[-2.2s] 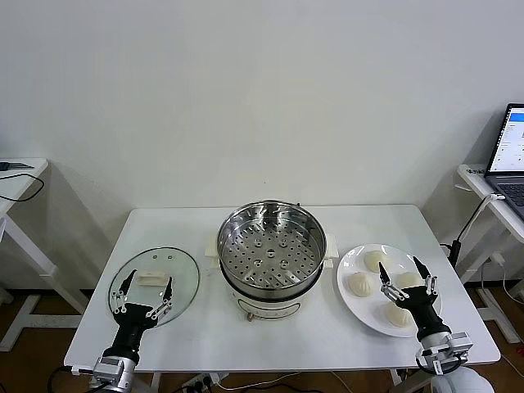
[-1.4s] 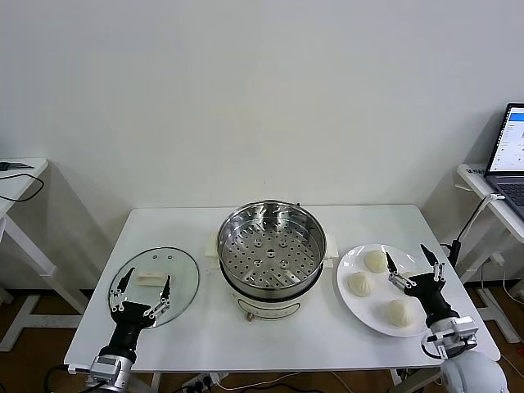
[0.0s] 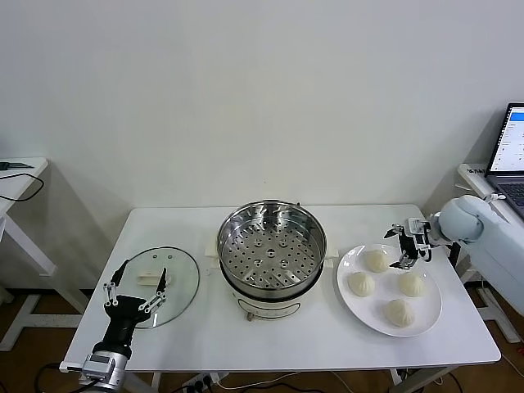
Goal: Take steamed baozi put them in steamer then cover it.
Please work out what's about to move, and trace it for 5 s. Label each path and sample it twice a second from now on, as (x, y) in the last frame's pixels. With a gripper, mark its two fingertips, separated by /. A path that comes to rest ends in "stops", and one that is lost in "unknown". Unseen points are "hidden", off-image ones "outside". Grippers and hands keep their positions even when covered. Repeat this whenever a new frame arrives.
white baozi: (377, 260) (376, 260) (376, 260) (375, 260) (374, 242) (348, 213) (308, 205) (282, 215) (274, 226) (271, 231) (271, 231)
robot's left gripper: (125, 262)/(165, 270) (124, 262)/(163, 270) (122, 264)/(162, 272) (122, 264)/(162, 272) (124, 264)/(163, 273) (121, 266)/(161, 275) (116, 269)/(156, 279) stops
robot's right gripper: (390, 240)/(394, 268) (386, 245)/(391, 272) (380, 250)/(385, 276) (379, 253)/(383, 273) (379, 230)/(387, 251) (336, 194)/(357, 210) (289, 204)/(314, 210) (271, 216)/(295, 218) (266, 228)/(293, 230) (270, 217)/(300, 223) (329, 208)/(354, 231)

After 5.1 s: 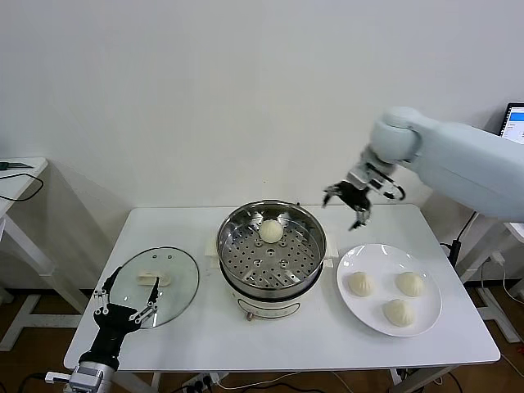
white baozi: (361, 283) (361, 283) (361, 283) (361, 283) (361, 283) (361, 282) (359, 260) (358, 237) (302, 232) (259, 237) (243, 247)
robot's right gripper: (343, 214)/(365, 239) (372, 247)/(385, 276) (372, 265)/(381, 293) (367, 270)/(373, 298) (364, 273)/(369, 298) (366, 273)/(370, 295) (376, 253)/(380, 277) (357, 223)/(362, 250) (298, 218)/(303, 245) (257, 226)/(261, 250) (248, 235)/(252, 260)

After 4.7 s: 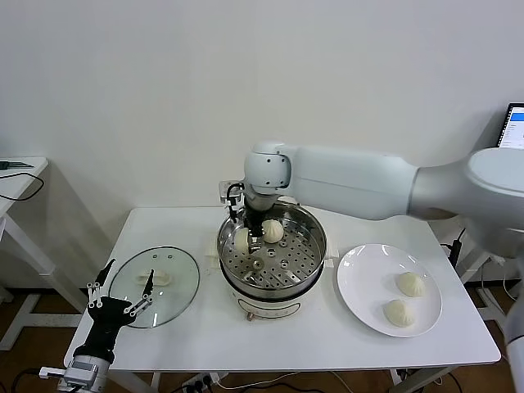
white baozi: (246, 240) (243, 250) stops
white baozi: (400, 312) (400, 312) (400, 312) (400, 312) (400, 312) (400, 312) (399, 311) (398, 310) (392, 273) (355, 220) (312, 222)
robot's left gripper: (111, 261)/(152, 272) (111, 261)/(152, 271) (117, 262)/(157, 273) (120, 263)/(160, 274) (120, 263)/(161, 274) (120, 263)/(161, 274) (121, 263)/(161, 274) (121, 263)/(161, 273) (123, 262)/(163, 273) (121, 262)/(161, 273) (119, 261)/(159, 272)
robot's right gripper: (251, 230)/(255, 254) (246, 234)/(251, 262) (290, 216)/(298, 245) (373, 242)/(386, 272) (397, 275)/(413, 305) (400, 294)/(414, 324) (396, 299)/(409, 327) (397, 302)/(407, 324) (389, 258)/(399, 280) (349, 204)/(368, 223) (298, 216)/(323, 225)

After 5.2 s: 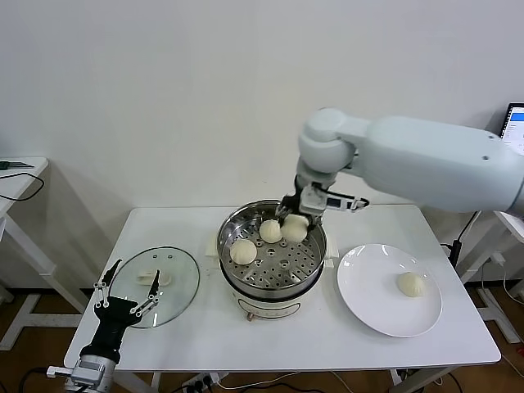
white baozi: (295, 228) (279, 253) (273, 270) (271, 274) stops
robot's right gripper: (284, 230)/(311, 235) (269, 255)/(296, 255) (265, 273)/(291, 271) (261, 270)/(295, 270) (306, 227)/(339, 241) (387, 234)/(409, 260) (408, 253)/(423, 280) (411, 263)/(423, 290) (411, 270)/(423, 297) (410, 274)/(421, 299) (410, 275)/(420, 298)

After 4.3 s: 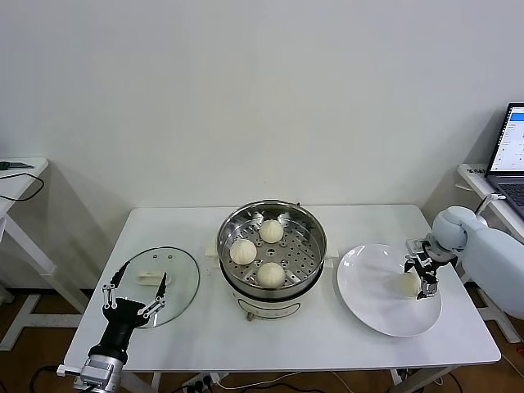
white baozi: (411, 283) (410, 280) (409, 278) (385, 242) (340, 230) (311, 236) (299, 241) (298, 246) (296, 251) stops
robot's left gripper: (126, 264)/(165, 275) (126, 263)/(165, 274) (126, 261)/(166, 272) (126, 258)/(166, 269) (125, 254)/(165, 265) (120, 253)/(160, 264) (119, 254)/(159, 265) (119, 255)/(159, 266) (121, 256)/(160, 267) (121, 254)/(161, 264) (115, 248)/(156, 256)
robot's right gripper: (410, 273)/(422, 300) (410, 276)/(420, 298) (410, 268)/(419, 290) (384, 231)/(391, 256) (342, 220)/(349, 246) (307, 225)/(314, 250) (301, 233)/(308, 256) (300, 238)/(306, 261) (299, 225)/(305, 253) (309, 194)/(308, 222) (332, 145)/(309, 168)

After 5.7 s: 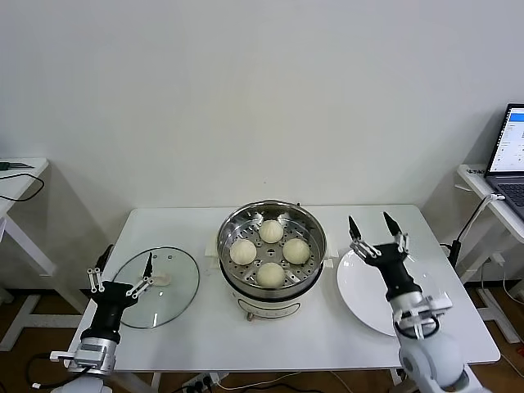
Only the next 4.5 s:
glass lid with cream handle: (154, 287) (154, 287) (154, 287) (154, 287) (154, 287) (154, 287) (154, 287) (142, 280) (129, 268) (149, 255)
robot's left gripper: (109, 246)/(151, 254) (123, 266)/(151, 282) (142, 278)/(154, 297) (149, 275)/(156, 293) (148, 261)/(155, 279) (152, 254)/(158, 272) (155, 258)/(158, 268) (151, 260)/(152, 263) (126, 242)/(128, 244) (143, 225)/(145, 228)
robot's right gripper: (391, 216)/(356, 219) (409, 240)/(374, 237) (411, 247)/(377, 243) (411, 250)/(377, 245) (411, 253)/(376, 248) (411, 254)/(376, 249) (410, 255)/(376, 251) (409, 253)/(374, 249) (410, 251)/(375, 247) (412, 249)/(378, 244)

